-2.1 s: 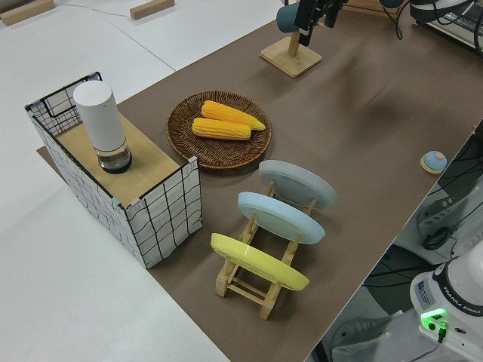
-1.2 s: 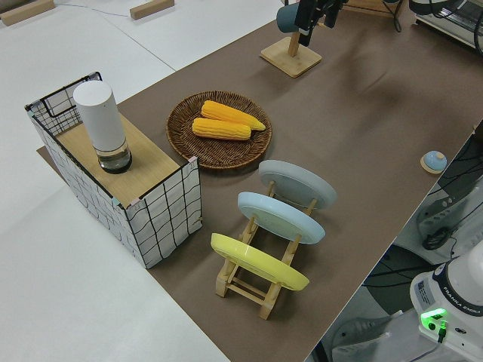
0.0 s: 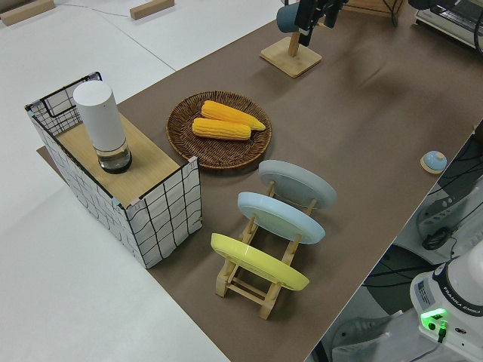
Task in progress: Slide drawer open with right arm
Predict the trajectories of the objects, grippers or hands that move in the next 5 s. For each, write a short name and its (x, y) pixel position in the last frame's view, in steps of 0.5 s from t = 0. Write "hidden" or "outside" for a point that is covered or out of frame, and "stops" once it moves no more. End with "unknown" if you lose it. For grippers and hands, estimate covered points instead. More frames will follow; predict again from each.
wooden drawer: hidden hidden hidden hidden hidden (380, 3) (386, 4) (388, 4) stops

